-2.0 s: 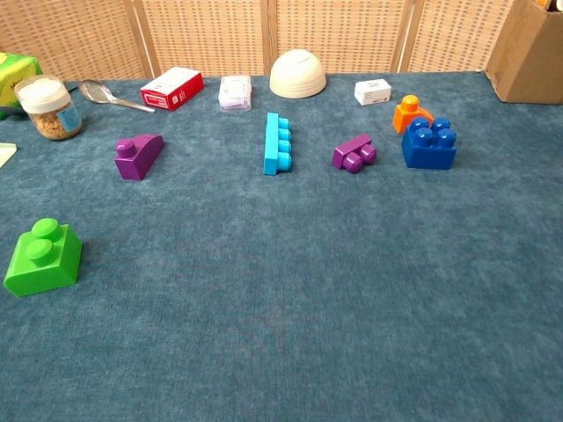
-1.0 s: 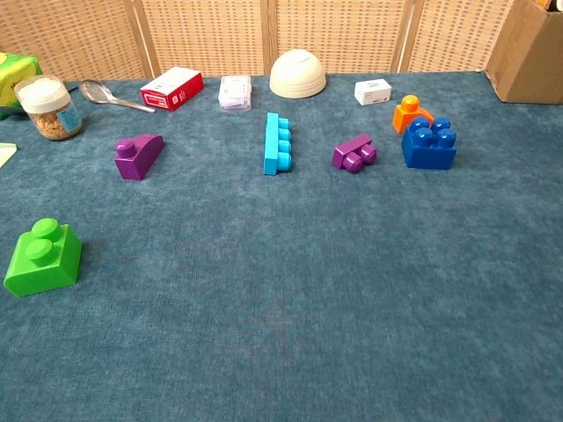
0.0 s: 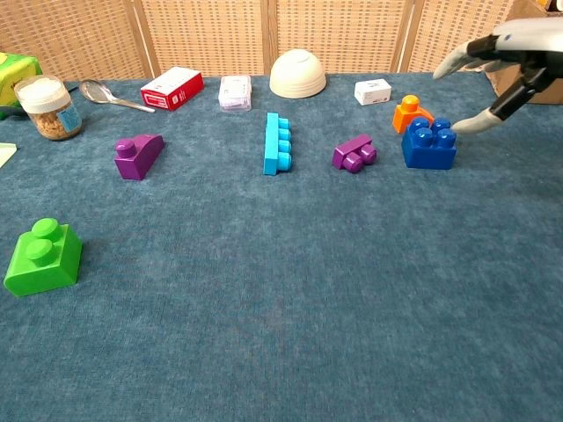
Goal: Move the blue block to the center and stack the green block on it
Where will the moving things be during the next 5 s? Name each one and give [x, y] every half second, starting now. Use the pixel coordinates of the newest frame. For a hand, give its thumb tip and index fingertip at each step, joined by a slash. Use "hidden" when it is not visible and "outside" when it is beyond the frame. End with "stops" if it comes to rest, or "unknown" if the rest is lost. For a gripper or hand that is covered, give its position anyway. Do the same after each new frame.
dark blue four-stud block: [429, 145] [429, 145] [429, 145] [429, 145] [429, 145] [429, 146] [428, 146] [428, 138] [412, 132] [372, 153] [312, 194]
right robot hand: [453, 128]/[435, 76] [432, 133]/[417, 88] [428, 140]/[416, 98] [431, 149]/[421, 110] [432, 153]/[424, 115] [431, 158]/[425, 122] [436, 158]/[425, 121] [439, 151]/[423, 112] [429, 149]/[400, 101] [395, 172]/[353, 117] [337, 213]/[293, 156]

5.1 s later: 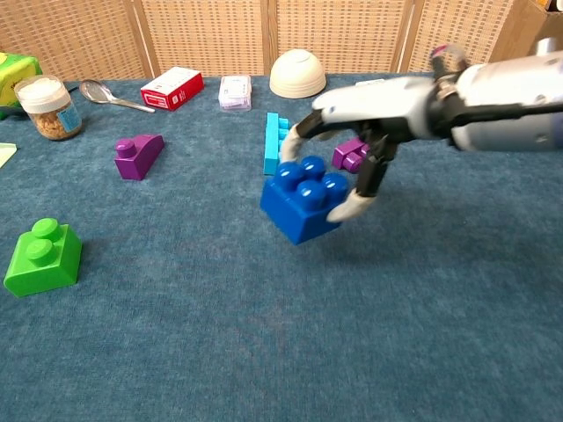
dark blue four-stud block: [304, 200] [262, 224] [251, 233] [247, 237] stops
right robot hand: [329, 218]/[285, 162] [287, 240]/[245, 191] [274, 246]/[235, 199] [269, 244]/[233, 199] [286, 216]/[254, 164] [388, 129]/[364, 80] outside outside outside outside outside

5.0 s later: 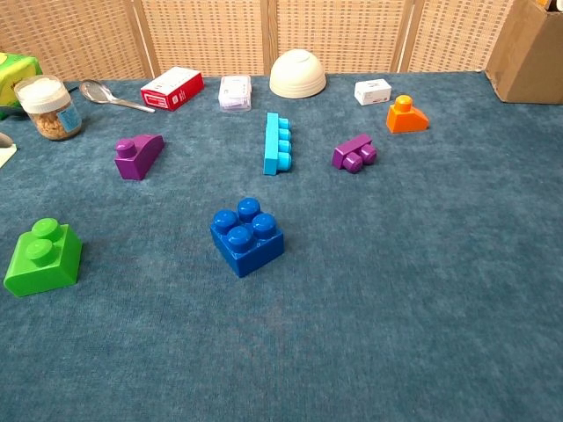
green rounded block: [44, 258] [44, 258] [44, 258] [44, 258] [44, 258] [45, 257] [33, 228] [45, 184] [97, 168] [131, 166] [163, 178]
left robot hand: outside [0, 255]/[44, 190] [0, 261]/[74, 195] [0, 273]/[84, 218] [2, 280]/[80, 233] [6, 280]/[76, 238] [1, 251]/[62, 204] [9, 208]/[70, 159] [64, 191]/[119, 144] [99, 189]/[154, 144] [132, 201]/[184, 155]

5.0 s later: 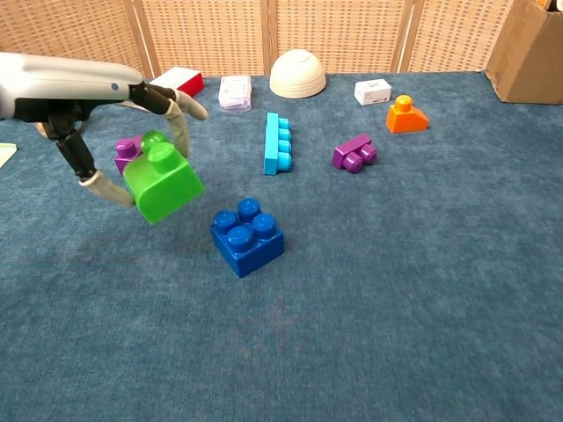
green rounded block: [163, 178] [190, 193] [208, 197] [221, 203] [231, 204] [237, 205] [241, 208] [242, 212] [240, 216] stops
left robot hand: [132, 201]/[184, 155] [161, 216]/[210, 168] [182, 221]/[227, 171] [196, 225]/[238, 175] [208, 226]/[250, 176] [216, 228]/[255, 177] [221, 230]/[261, 181] [221, 234]/[262, 185] [219, 238]/[261, 189] [217, 239]/[261, 190] [213, 224]/[279, 152]

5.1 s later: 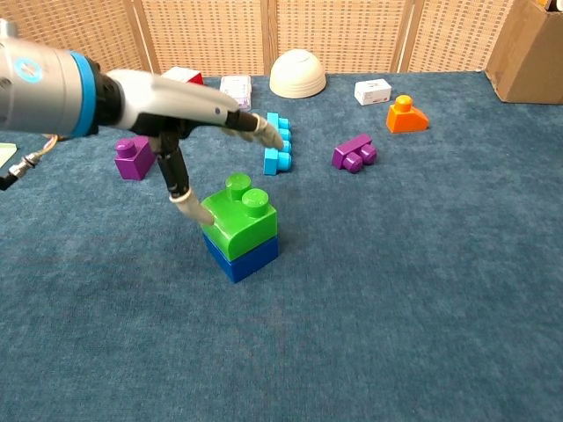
left robot hand: [212, 222]/[281, 146] [244, 141]/[267, 135] [249, 170]/[279, 153] [277, 190]/[302, 163] [292, 215]/[315, 178] [291, 231]/[316, 186] [287, 240]/[313, 191] [284, 243]/[311, 192] [286, 249]/[311, 196] [282, 216]/[308, 170] [273, 128]/[301, 102]

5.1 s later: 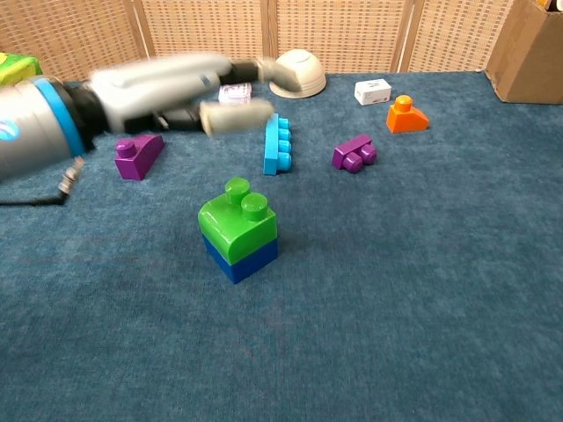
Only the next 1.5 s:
left robot hand: [272, 111]/[299, 89] [168, 39]/[208, 40] outside outside

